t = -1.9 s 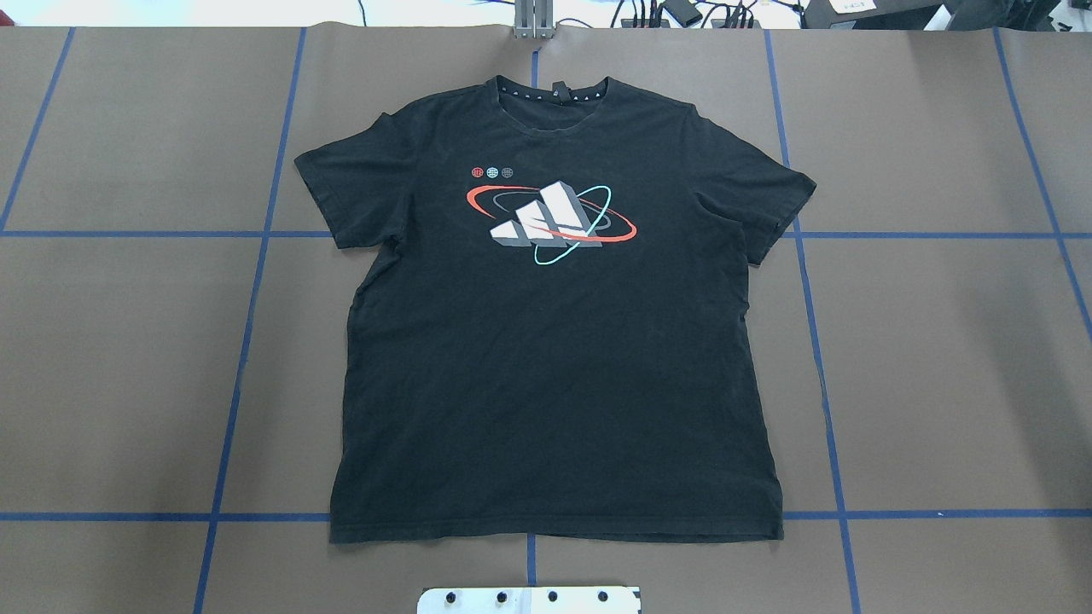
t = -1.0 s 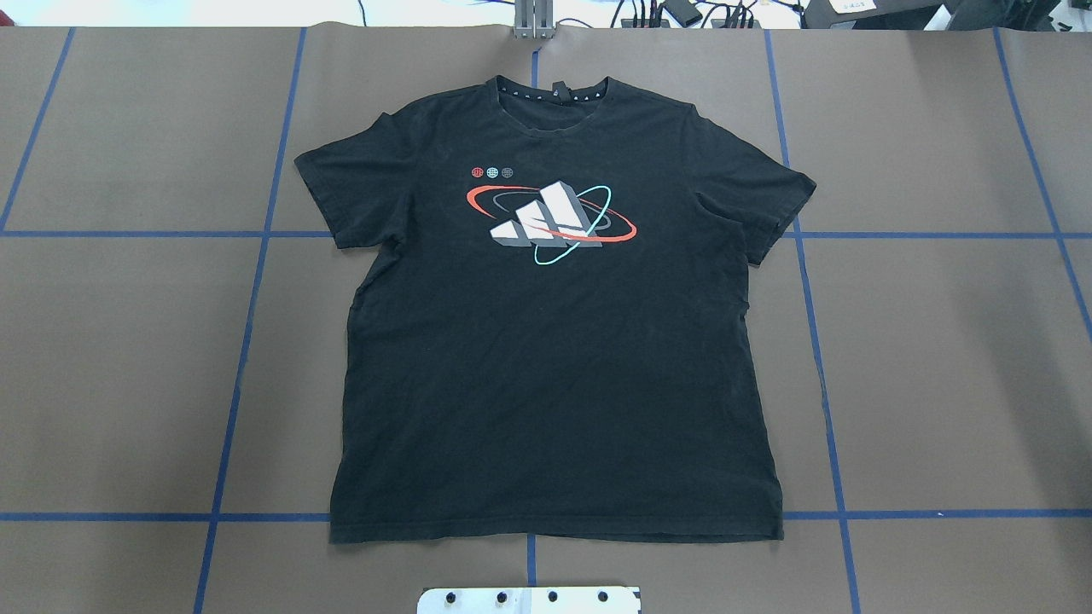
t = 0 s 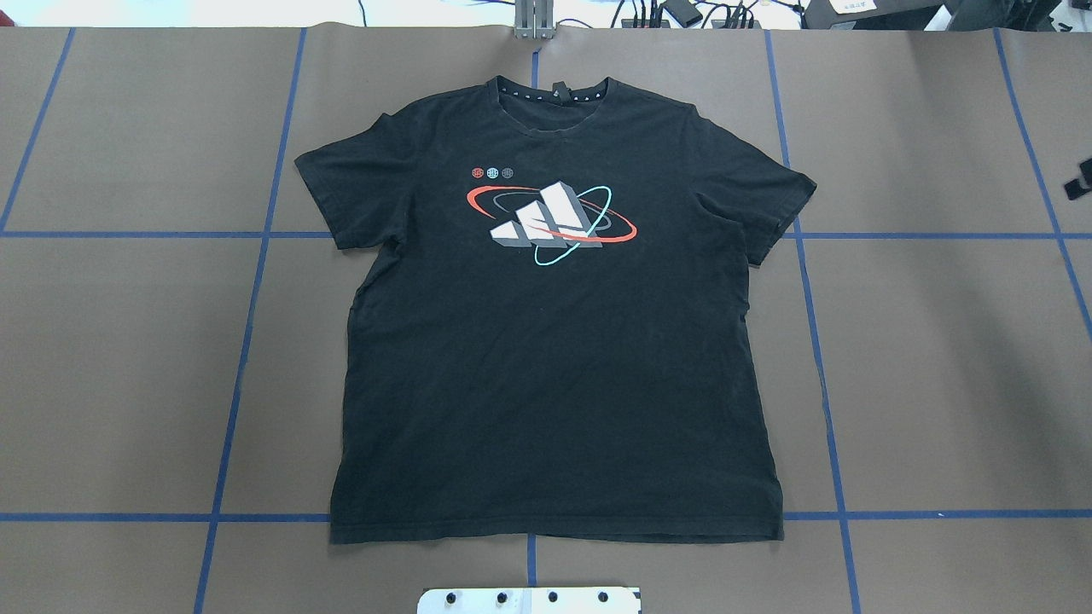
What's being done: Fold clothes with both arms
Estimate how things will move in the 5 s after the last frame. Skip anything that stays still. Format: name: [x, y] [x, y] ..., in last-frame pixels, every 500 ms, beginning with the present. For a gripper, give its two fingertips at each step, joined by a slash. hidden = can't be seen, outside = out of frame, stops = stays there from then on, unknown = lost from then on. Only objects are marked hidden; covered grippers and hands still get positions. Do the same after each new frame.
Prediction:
robot's left gripper: outside outside outside/[10, 123] outside/[19, 129] stops
robot's right gripper: [1074, 195]/outside [946, 164]/[1008, 162] [842, 166]/[897, 169] [794, 170]/[841, 172] [785, 182]/[825, 181] [789, 190]/[825, 184] [802, 188]/[803, 188] [797, 172]/[798, 172] [751, 138]/[752, 138] [674, 125]/[674, 125] [639, 135]/[640, 135]

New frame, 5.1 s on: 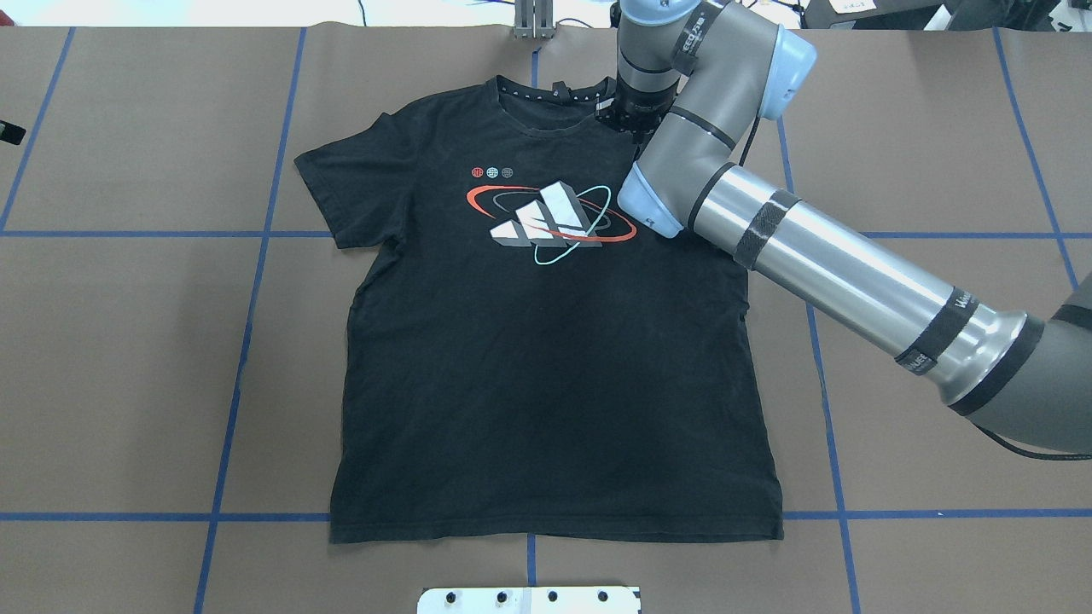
robot's left gripper: outside/[21, 137] outside/[20, 137] outside/[43, 123] [109, 101]/[158, 118] [216, 114]/[268, 119] [257, 125]/[309, 127] [276, 141]/[324, 144] [288, 150]/[326, 152] [291, 150]/[321, 152] stops
robot's right gripper: [636, 139]/[637, 139] [627, 150]/[629, 150] [592, 125]/[642, 126] [628, 113]/[691, 112] [760, 129]/[823, 121] [892, 152]/[953, 137] [910, 157]/[971, 141] stops

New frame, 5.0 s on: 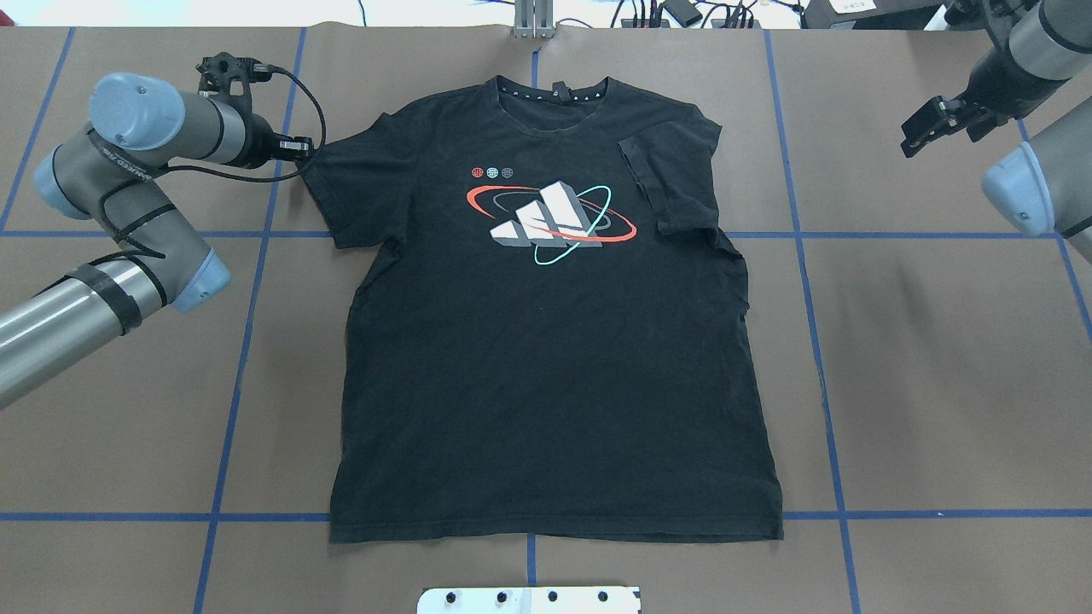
robot's left gripper: [297, 155]/[316, 157] [302, 156]/[313, 156] [315, 153]/[315, 153] [364, 129]/[365, 129] [457, 144]/[457, 144] [493, 153]/[493, 153] [495, 150]/[499, 147] [469, 163]/[518, 145] [409, 211]/[463, 196] [339, 305]/[394, 295] [326, 429]/[382, 420]
robot's right gripper: [907, 152]/[968, 137] [907, 152]/[968, 137] [906, 152]/[968, 137] [906, 151]/[967, 136] [906, 151]/[967, 136] [906, 152]/[967, 137] [905, 153]/[967, 138] [900, 154]/[963, 144] [870, 215]/[934, 216] [848, 319]/[910, 325] [821, 425]/[888, 433]

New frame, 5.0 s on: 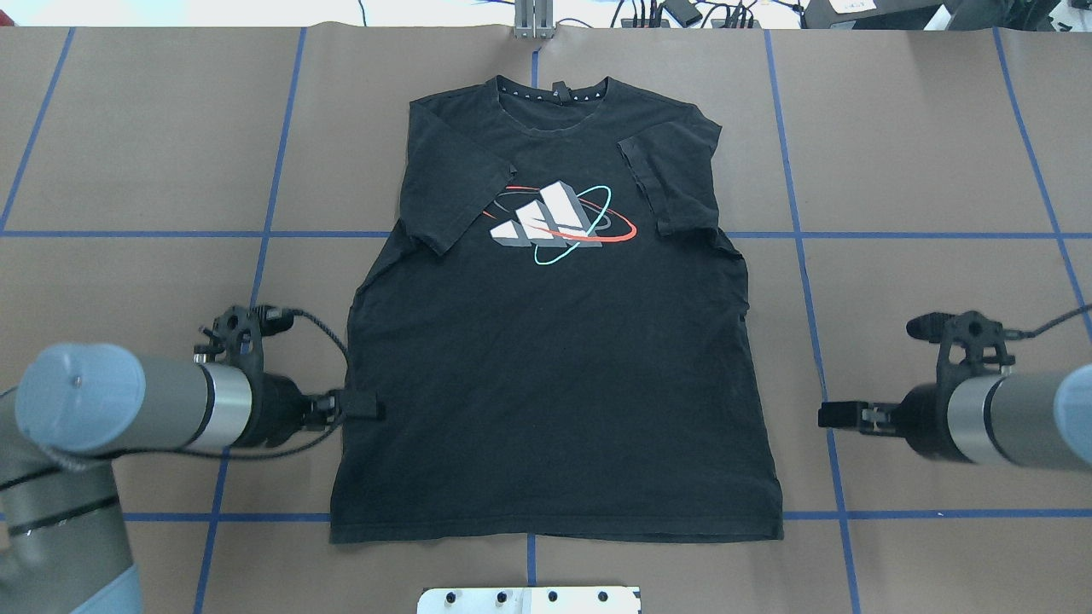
robot's left gripper: [327, 421]/[383, 411] [310, 518]/[369, 508] [317, 533]/[372, 522] [334, 531]/[367, 525] [331, 531]/[363, 525] [344, 529]/[351, 527] [348, 528]/[350, 528] [351, 527]/[353, 526] [355, 519]/[357, 519] stops
robot's right gripper: [822, 418]/[889, 427] [811, 474]/[879, 482] [810, 476]/[879, 484] [809, 476]/[878, 484] [809, 476]/[878, 484] [808, 476]/[877, 484] [808, 480]/[877, 488] [797, 485]/[865, 493] [765, 494]/[828, 501] [768, 516]/[811, 520] [770, 530]/[807, 532]

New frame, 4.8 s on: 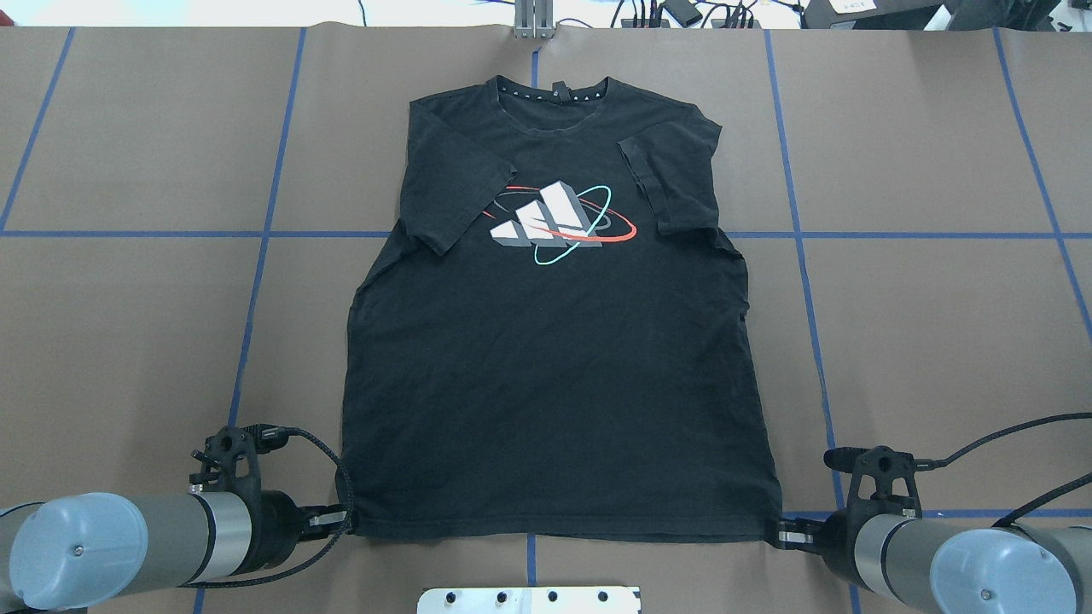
black printed T-shirt: [555, 327] [555, 327] [555, 327] [555, 327] [555, 327] [558, 345] [562, 397] [564, 422] [561, 379] [558, 335] [555, 313]
robot's left gripper: [357, 519]/[359, 518] [357, 519]/[358, 519] [356, 519]/[358, 519] [356, 519]/[358, 519] [357, 520]/[359, 519] [360, 545]/[362, 545] [335, 612]/[337, 611] outside [346, 495]/[348, 494] [355, 338]/[356, 337] [356, 255]/[358, 254]
robot's right gripper: [770, 525]/[809, 528] [768, 539]/[802, 541] [770, 545]/[796, 546] [776, 545]/[786, 545] [778, 542]/[778, 542] [788, 552]/[788, 552] outside outside [850, 492]/[850, 492] [820, 388]/[821, 388] [813, 316]/[813, 316]

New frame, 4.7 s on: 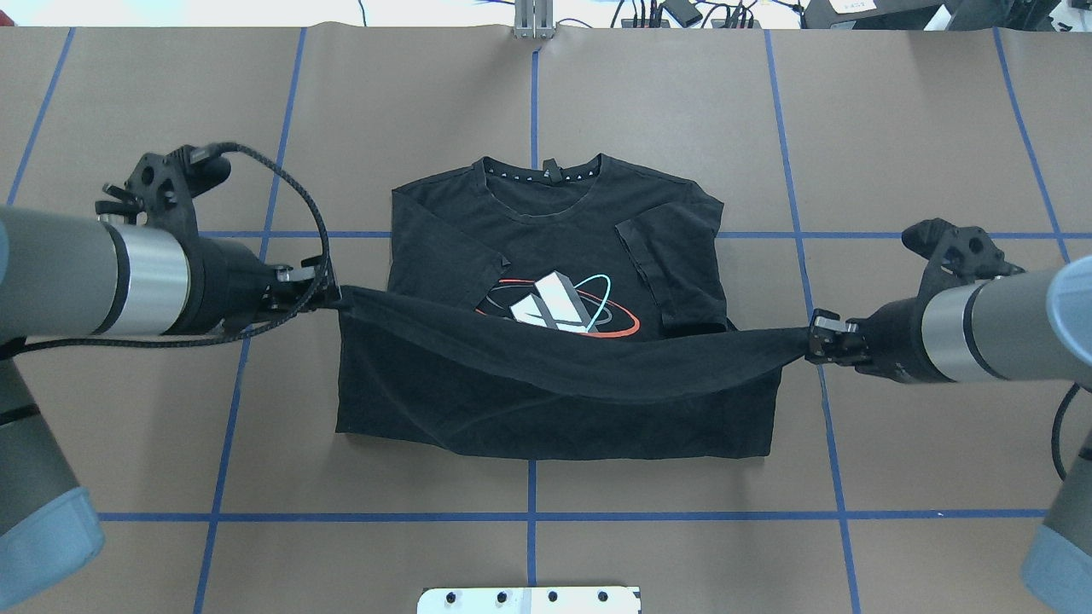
black printed T-shirt: [556, 319] [554, 309] [552, 300] [552, 293] [554, 288] stops
robot's left gripper: [351, 300]/[353, 300] [360, 235]/[361, 234] [365, 201]/[367, 201] [372, 194]/[374, 194] [375, 179]/[376, 179] [369, 177]/[370, 177] [378, 174]/[379, 174] [376, 175]/[377, 175] [373, 176]/[375, 176] [357, 165]/[376, 164] [326, 172]/[383, 172]
robot's right gripper: [811, 357]/[811, 357] [800, 288]/[801, 288] [765, 234]/[765, 235] [747, 205]/[747, 205] [759, 177]/[759, 177] [765, 180]/[765, 180] [745, 173]/[745, 173] [742, 179]/[742, 179] [742, 189]/[742, 189] [747, 187]/[751, 188] [739, 162]/[792, 172]

